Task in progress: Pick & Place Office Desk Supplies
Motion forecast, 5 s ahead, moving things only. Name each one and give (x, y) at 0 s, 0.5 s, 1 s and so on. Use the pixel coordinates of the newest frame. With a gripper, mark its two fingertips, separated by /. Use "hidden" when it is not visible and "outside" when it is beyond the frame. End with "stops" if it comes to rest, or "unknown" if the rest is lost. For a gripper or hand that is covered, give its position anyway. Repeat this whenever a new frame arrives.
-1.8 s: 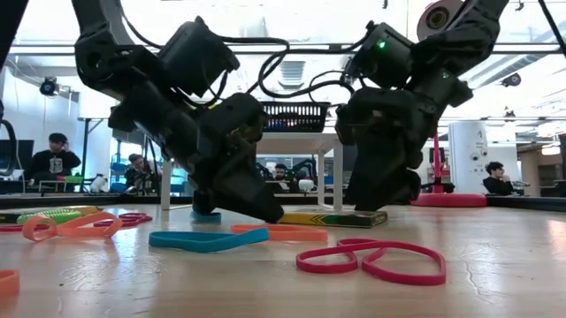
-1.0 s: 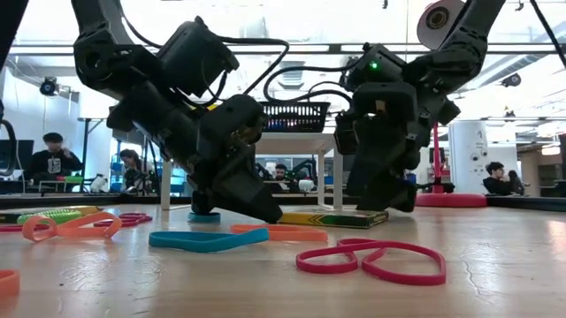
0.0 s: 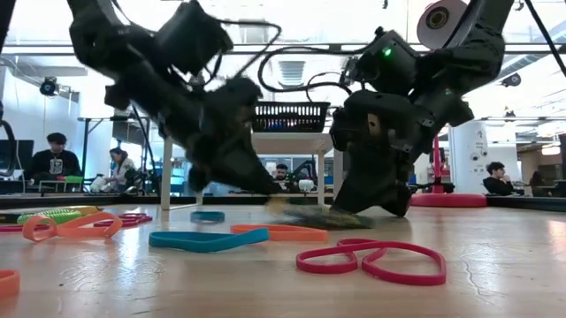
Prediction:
Crayola crayon box: (322, 215) (322, 182) (322, 168) (320, 160) (286, 126) (227, 56) (223, 68) (219, 91) (219, 98) hidden hidden
robot's left gripper: (273, 195)/(275, 193) (267, 120)/(268, 115) (291, 161)/(299, 133) (302, 148)/(305, 138) (276, 126)/(277, 122) (215, 28)/(215, 27) (216, 65)/(216, 65) (213, 92)/(212, 91) (216, 94)/(213, 92) (216, 92)/(215, 92) (219, 59)/(221, 55)
robot's right gripper: (339, 222)/(339, 222) (342, 169)/(342, 169) (343, 141)/(343, 141) (343, 141)/(343, 141) (361, 122)/(364, 125) (340, 130)/(347, 135) (328, 137)/(334, 141) stops

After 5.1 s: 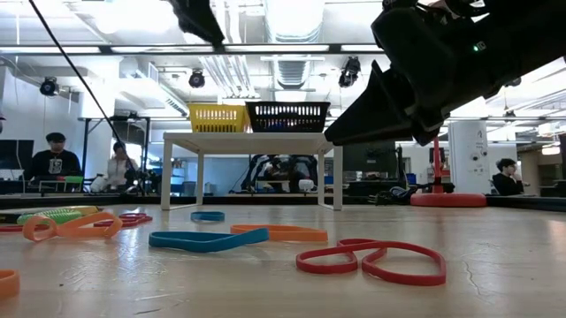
robot's left gripper: (221, 48)/(223, 42) (221, 33)/(212, 21) (199, 41)/(183, 7) (197, 55)/(185, 22) (199, 60)/(187, 30) (207, 69)/(199, 49) (208, 72)/(202, 51) (208, 73)/(201, 51) (206, 76)/(200, 53) (204, 74)/(197, 48) (188, 66)/(173, 35)
robot's right gripper: (328, 137)/(334, 141) (366, 147)/(339, 157) (410, 256)/(354, 241) (424, 240)/(422, 240) (304, 32)/(304, 32) (296, 75)/(296, 75) (278, 118)/(278, 118) (290, 102)/(295, 106) (287, 59)/(289, 64) (292, 115)/(290, 129) (299, 243)/(297, 234)

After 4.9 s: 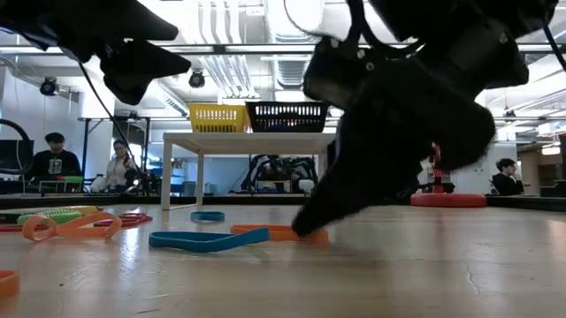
orange rubber band: (280, 233) (295, 227) (293, 173) (269, 72) hidden hidden hidden hidden hidden hidden hidden
blue rubber band: (209, 240) (209, 240) (209, 240) (209, 240) (209, 240) (209, 240) (209, 240) (209, 240) (212, 221) (222, 162) (233, 103)
robot's left gripper: (189, 66)/(175, 35) (186, 71)/(171, 40) (201, 78)/(194, 58) (203, 85)/(198, 65) (202, 87)/(197, 67) (200, 91)/(195, 71) (198, 92)/(193, 71) (183, 84)/(172, 55) (145, 66)/(117, 25) (138, 63)/(109, 20) (164, 74)/(148, 49)
robot's right gripper: (299, 228)/(299, 225) (333, 254)/(330, 247) (289, 141)/(289, 141) (282, 71)/(282, 71) (290, 116)/(290, 116) (292, 89)/(299, 91) (288, 36)/(290, 41) (284, 123)/(281, 135) (226, 254)/(235, 240) (256, 249)/(257, 244) (250, 116)/(251, 116)

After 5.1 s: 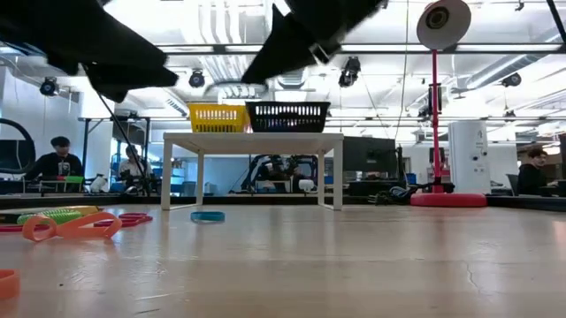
blue rubber band: (235, 87) (274, 85) hidden hidden hidden hidden hidden hidden hidden hidden hidden
blue rubber band: (208, 216) (208, 216) (208, 216) (208, 216) (208, 216) (208, 216) (208, 216) (208, 217) (213, 207) (240, 155) (271, 112)
robot's left gripper: (178, 80)/(166, 61) (202, 94)/(199, 87) (203, 102)/(201, 96) (202, 104)/(200, 97) (201, 105)/(198, 97) (226, 153)/(230, 146) (212, 207)/(219, 209) (209, 221)/(215, 223) (214, 224)/(214, 224) (262, 134)/(262, 134) (296, 66)/(296, 66)
robot's right gripper: (249, 83)/(249, 83) (273, 81)/(274, 81) (294, 109)/(295, 109) (286, 84)/(293, 89) (301, 52)/(304, 54) (315, 74)/(316, 78) (317, 62)/(318, 67) (316, 61)/(317, 64) (317, 62)/(317, 66) (320, 74)/(321, 79) (298, 94)/(296, 97)

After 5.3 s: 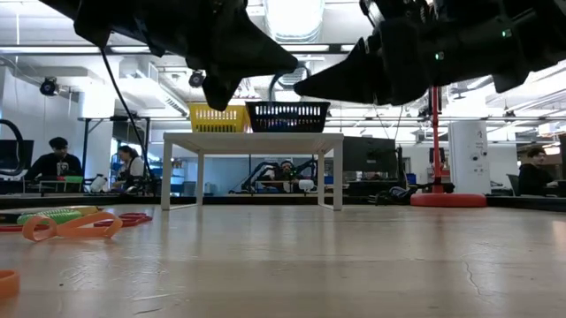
blue rubber band: (289, 86) (308, 81) (318, 76) (296, 71) hidden hidden hidden hidden hidden hidden hidden
purple coil keychain: hidden hidden hidden hidden hidden hidden hidden hidden hidden (9, 196) (189, 111)
robot's left gripper: (296, 66)/(296, 66) (295, 68)/(295, 67) (265, 133)/(268, 123) (268, 129)/(272, 119) (268, 129)/(272, 119) (266, 127)/(269, 117) (131, 183)/(120, 171) outside outside outside (256, 70)/(256, 70)
robot's right gripper: (295, 91)/(296, 92) (290, 92)/(290, 92) (307, 70)/(307, 70) (290, 81)/(290, 81) (289, 107)/(294, 107) (296, 63)/(300, 66) (340, 44)/(336, 51) (339, 34)/(334, 41) (335, 27)/(332, 32) (335, 32)/(332, 38) (296, 76)/(288, 85)

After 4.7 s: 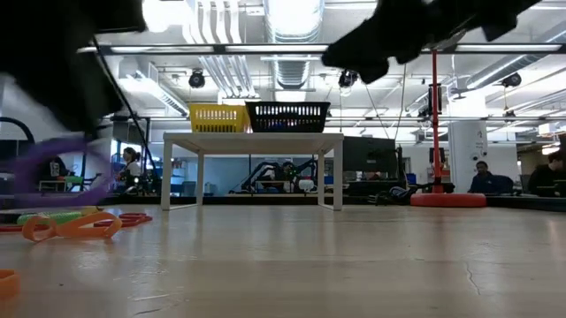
purple coil keychain: (62, 173) (273, 69) (263, 93) (278, 143) (293, 194) (302, 224) (311, 224) (317, 199) (301, 134) (287, 83) hidden
robot's left gripper: (96, 139)/(96, 139) (278, 39)/(278, 39) (268, 62)/(268, 61) (250, 112)/(249, 108) (236, 138)/(236, 137) (240, 133)/(240, 133) (240, 133)/(240, 133) (238, 138)/(238, 137) (242, 133)/(242, 132) stops
robot's right gripper: (329, 54)/(324, 60) (284, 87)/(274, 96) (304, 104)/(303, 104) (316, 108)/(316, 108) (340, 182)/(322, 181) (340, 204)/(312, 196) (337, 227)/(320, 225) (354, 185)/(353, 185) (289, 38)/(289, 38) (288, 88)/(288, 88) (289, 104)/(292, 105)

